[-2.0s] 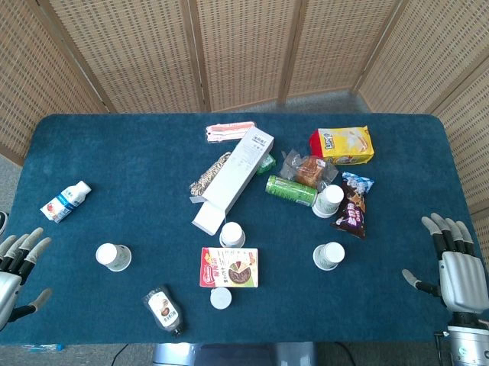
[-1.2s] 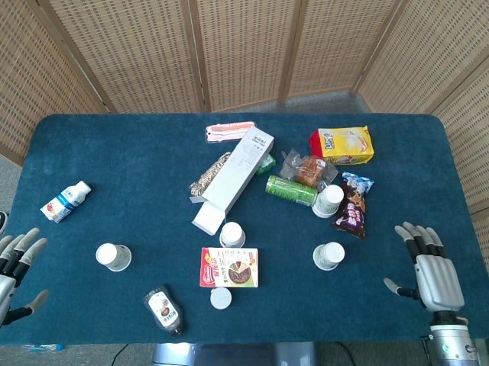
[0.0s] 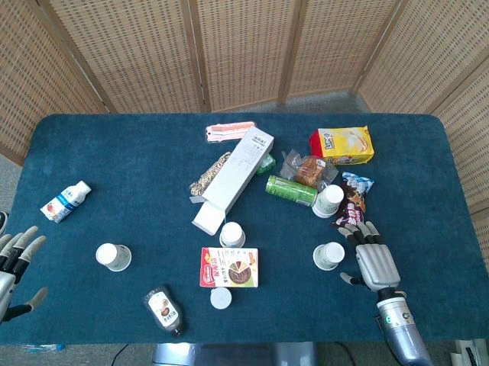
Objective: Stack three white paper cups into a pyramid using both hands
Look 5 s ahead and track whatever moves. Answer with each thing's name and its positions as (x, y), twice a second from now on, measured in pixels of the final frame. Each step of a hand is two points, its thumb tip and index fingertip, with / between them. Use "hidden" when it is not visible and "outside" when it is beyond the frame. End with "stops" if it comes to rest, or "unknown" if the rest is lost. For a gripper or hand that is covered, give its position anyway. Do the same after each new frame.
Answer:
white paper cup: (329, 256) (329, 256) (323, 258) (298, 247) (277, 243) (267, 240) (260, 239) (254, 239) stops
right robot hand: (341, 274)/(339, 229) (331, 268)/(329, 237) (325, 268)/(323, 242) (301, 259)/(297, 231) (280, 255)/(275, 227) (270, 251)/(265, 223) (262, 251)/(257, 223) (256, 250)/(250, 223) (254, 250)/(248, 221) (260, 250)/(253, 215) (269, 250)/(261, 202)

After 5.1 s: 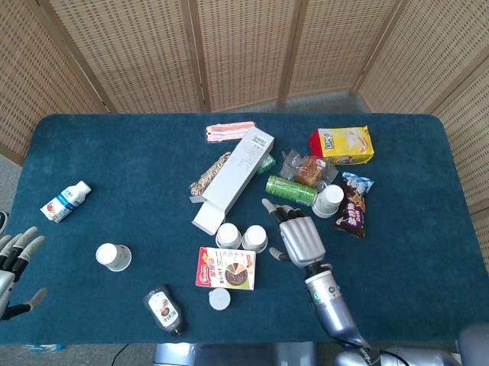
white paper cup: (114, 257) (114, 257) (114, 257) (114, 257) (114, 257) (114, 257) (114, 257) (115, 257) (125, 250) (154, 238) (194, 232)
left robot hand: (46, 289)/(44, 237) (44, 287)/(41, 236) (45, 282)/(43, 231) (58, 275)/(61, 225) (77, 273)/(85, 225) (96, 275)/(107, 230) (107, 273)/(119, 230) (112, 266)/(118, 239) (120, 261)/(127, 234) (146, 251)/(156, 224) (186, 245)/(198, 219)
right robot hand: (270, 249)/(263, 200) (301, 242)/(300, 192) (346, 243)/(351, 195) (378, 253)/(390, 204) (389, 257)/(404, 207) (394, 255)/(410, 205) (397, 255)/(415, 203) (398, 254)/(417, 202) (400, 254)/(419, 202) (406, 252)/(429, 201) (405, 251)/(429, 200)

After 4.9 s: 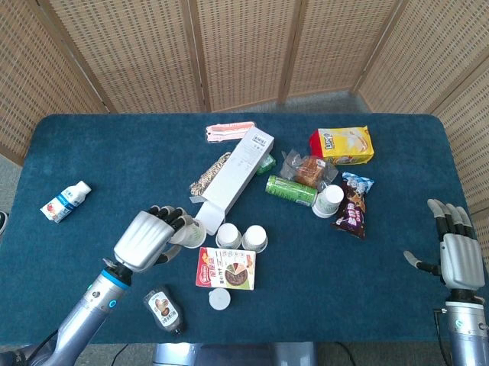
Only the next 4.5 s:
white paper cup: (188, 233) (220, 227) (238, 228) (242, 228) stops
left robot hand: (180, 246)/(191, 220) (211, 240)/(224, 215) (231, 240)/(246, 214) (238, 240)/(254, 212) (241, 240)/(259, 208) (220, 233)/(240, 194) (172, 223)/(192, 180) (127, 234)/(141, 188) (84, 259)/(89, 210) (49, 279)/(47, 229)
right robot hand: (405, 252)/(429, 201) (406, 251)/(431, 200) (408, 251)/(433, 199) (409, 250)/(435, 199) (409, 250)/(436, 199) (407, 251)/(433, 200) (403, 253)/(427, 201) (400, 254)/(422, 202) (399, 255)/(419, 203) (398, 256)/(417, 203)

